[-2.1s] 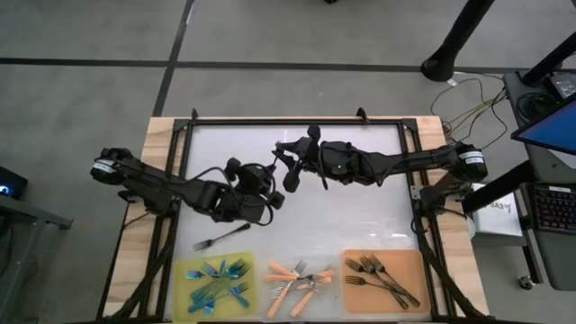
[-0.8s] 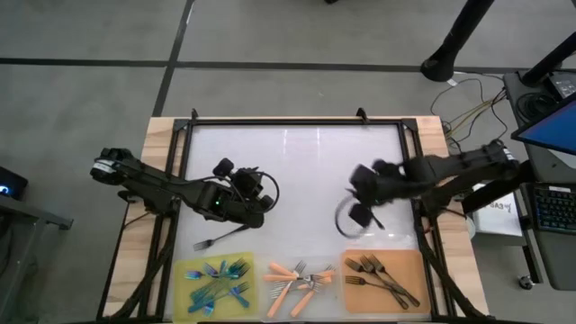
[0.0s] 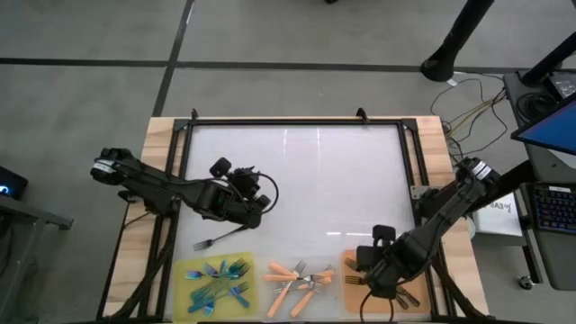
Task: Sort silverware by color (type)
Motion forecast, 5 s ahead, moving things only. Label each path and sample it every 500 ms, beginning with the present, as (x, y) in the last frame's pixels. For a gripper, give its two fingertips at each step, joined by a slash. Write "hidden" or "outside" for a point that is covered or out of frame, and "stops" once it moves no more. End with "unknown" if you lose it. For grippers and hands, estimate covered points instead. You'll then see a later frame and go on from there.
dark metal fork: (221, 238) (221, 238) (221, 238) (221, 238) (221, 238) (223, 237) (229, 228) (236, 217) (242, 209) (260, 192) (275, 177)
robot's left gripper: (256, 167)/(259, 171) (247, 179)/(250, 183) (229, 210)/(230, 214) (216, 235)/(217, 239) (218, 237)/(218, 241) (218, 238)/(219, 242) (226, 225)/(226, 229) (236, 215)/(237, 219) (241, 217)/(241, 218) (259, 199)/(259, 199) (276, 179)/(276, 179)
robot's right gripper: (374, 264)/(374, 264) (374, 269)/(374, 265) (359, 250)/(360, 243) (341, 208)/(343, 199) (337, 190)/(340, 183) (337, 190)/(340, 183) (337, 190)/(340, 183) (337, 190)/(340, 183) (337, 190)/(340, 183) (332, 181)/(335, 176) (301, 177)/(304, 170)

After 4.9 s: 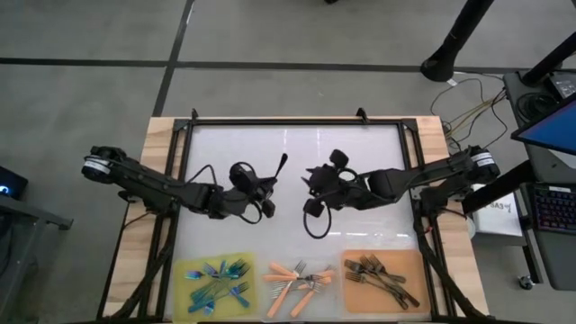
dark metal fork: (375, 272) (375, 272) (375, 272) (375, 272) (375, 272) (375, 272) (375, 272) (375, 272) (375, 272) (382, 278) (383, 281)
dark metal fork: (275, 176) (277, 178) (280, 179) (286, 180) (288, 182) (302, 194) (324, 212) (371, 257) (400, 270) (390, 286) (383, 291)
orange tray with dark forks: (385, 282) (385, 282) (385, 282) (385, 282) (385, 282) (385, 282) (385, 282) (385, 282) (385, 282) (392, 287) (394, 291)
robot's left gripper: (276, 179)/(276, 179) (282, 181)/(282, 181) (283, 178)/(283, 178) (288, 180)/(288, 180) (289, 178)/(289, 178) (287, 180)/(290, 183) (285, 185)/(290, 192) (273, 173)/(280, 179) (272, 174)/(279, 180) (272, 180)/(279, 186) (272, 181)/(278, 188)
robot's right gripper: (305, 176)/(308, 170) (287, 174)/(292, 164) (284, 171)/(290, 163) (282, 167)/(288, 159) (282, 168)/(282, 168) (288, 162)/(288, 162) (315, 198)/(315, 198) (363, 252)/(363, 252) (408, 261)/(408, 261) (413, 268)/(413, 268) (385, 286)/(385, 286)

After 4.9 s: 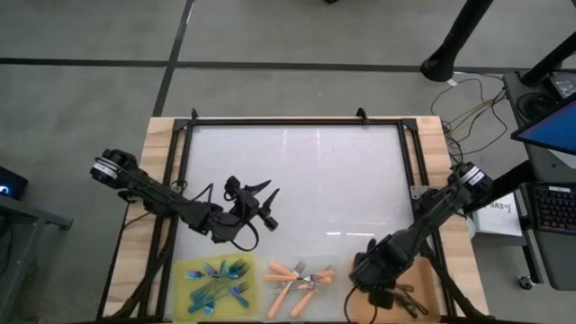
robot's left gripper: (272, 181)/(278, 188) (267, 179)/(274, 185) (253, 176)/(260, 183) (232, 188)/(236, 196) (225, 191)/(227, 199) (227, 193)/(228, 202) (232, 188)/(232, 196) (234, 170)/(235, 178) (234, 170)/(235, 178) (236, 172)/(237, 179) (235, 164)/(238, 171)
robot's right gripper: (390, 284)/(390, 284) (383, 285)/(383, 283) (383, 273)/(385, 263) (368, 206)/(371, 197) (381, 175)/(385, 167) (378, 180)/(381, 172) (378, 179)/(381, 171) (384, 170)/(387, 162) (373, 177)/(376, 170) (368, 185)/(370, 178) (368, 183)/(371, 176)

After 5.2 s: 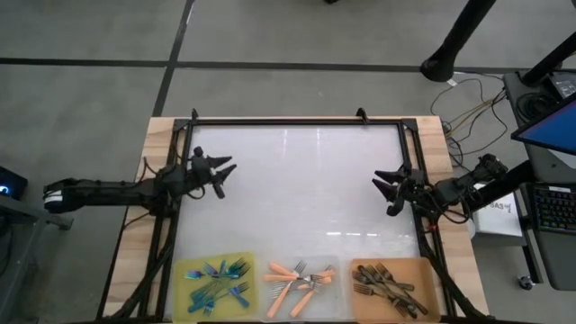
robot's left gripper: (232, 158)/(236, 164) (232, 158)/(235, 165) (211, 146)/(214, 152) stops

